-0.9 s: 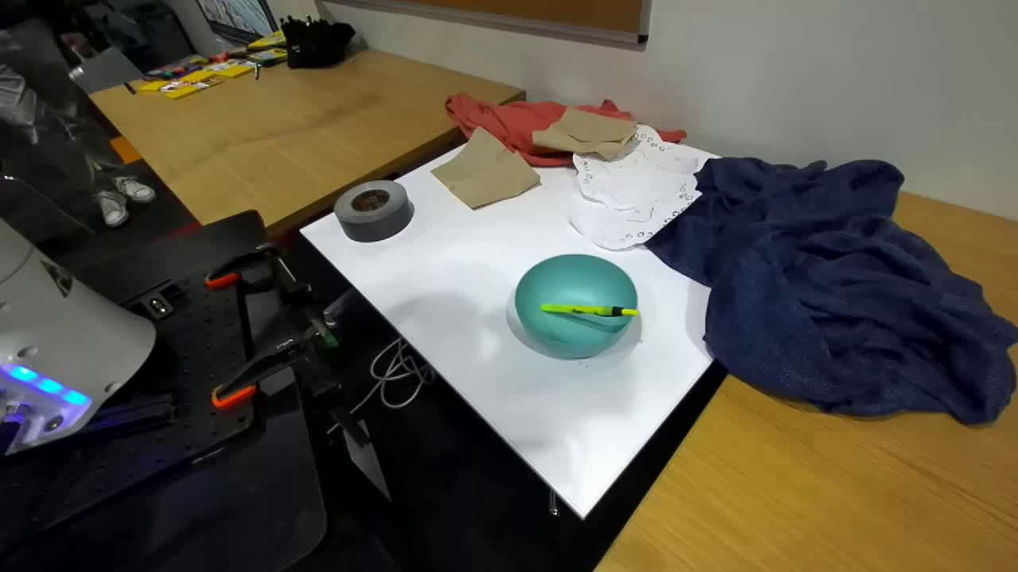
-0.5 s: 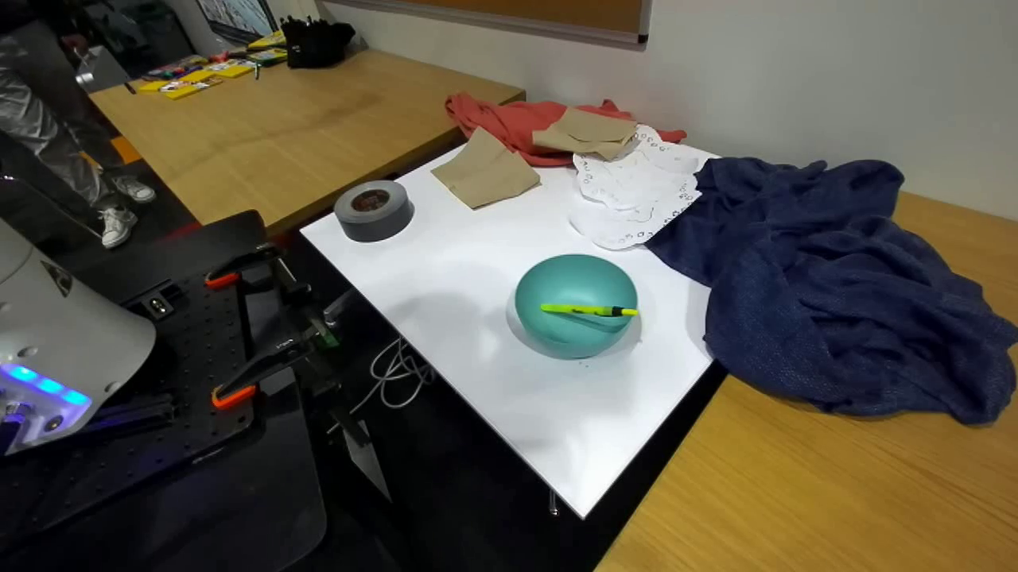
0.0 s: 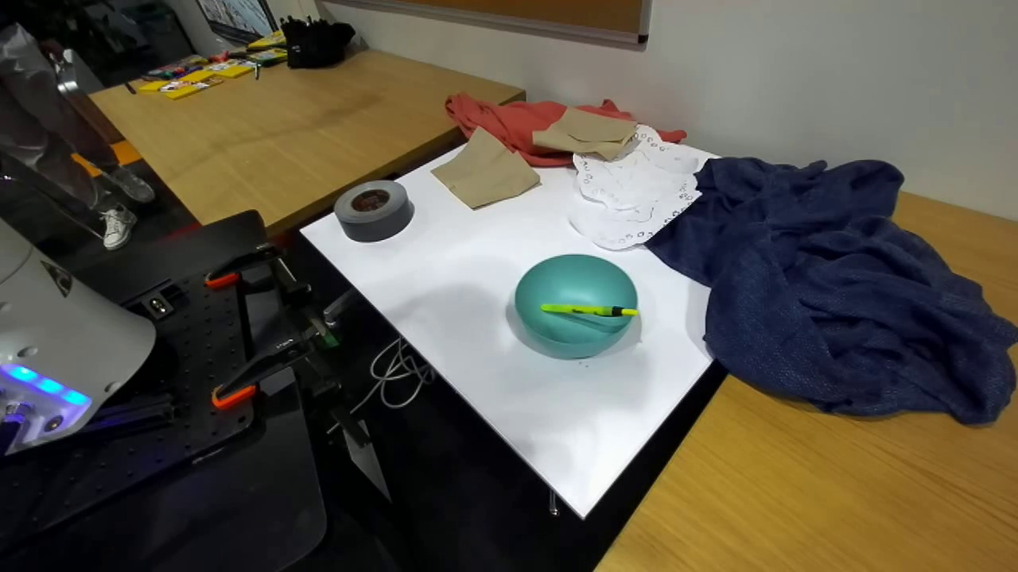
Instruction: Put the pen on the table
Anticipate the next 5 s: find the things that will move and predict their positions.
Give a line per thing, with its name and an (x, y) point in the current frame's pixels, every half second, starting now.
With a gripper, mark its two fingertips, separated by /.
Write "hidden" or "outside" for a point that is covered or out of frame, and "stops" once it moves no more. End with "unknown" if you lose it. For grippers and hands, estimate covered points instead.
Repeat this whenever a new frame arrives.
yellow highlighter pen: (589, 310) (589, 310) (589, 310) (589, 310) (589, 310) (589, 310) (589, 310) (588, 306) (573, 244) (559, 182) (547, 148)
gripper: outside (495, 6)/outside (520, 142)/(508, 91) (544, 226)/(547, 176) (569, 279)/(577, 231) (585, 312)/(595, 264) (581, 331)/(592, 285) (595, 324)/(600, 303) (612, 301)/(613, 293) (614, 194)/(614, 187) (551, 132)/(548, 126)

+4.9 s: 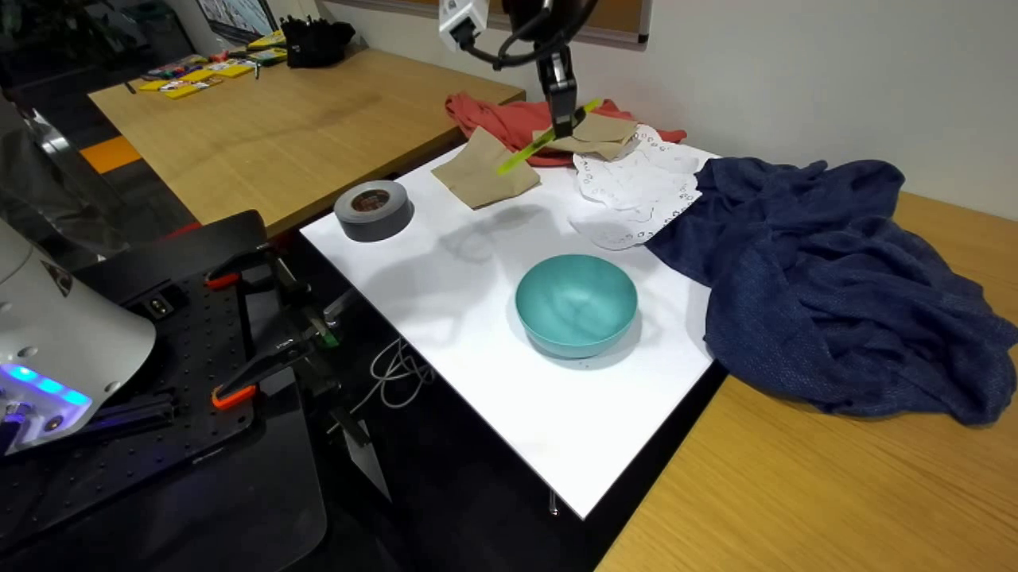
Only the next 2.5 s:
yellow highlighter pen: (549, 137) (543, 179) (537, 221) (533, 254) stops
gripper: (566, 135)/(563, 129) (526, 162)/(523, 157) (531, 209)/(527, 205) (546, 216)/(533, 203) (561, 186)/(534, 161) (553, 150)/(523, 125)

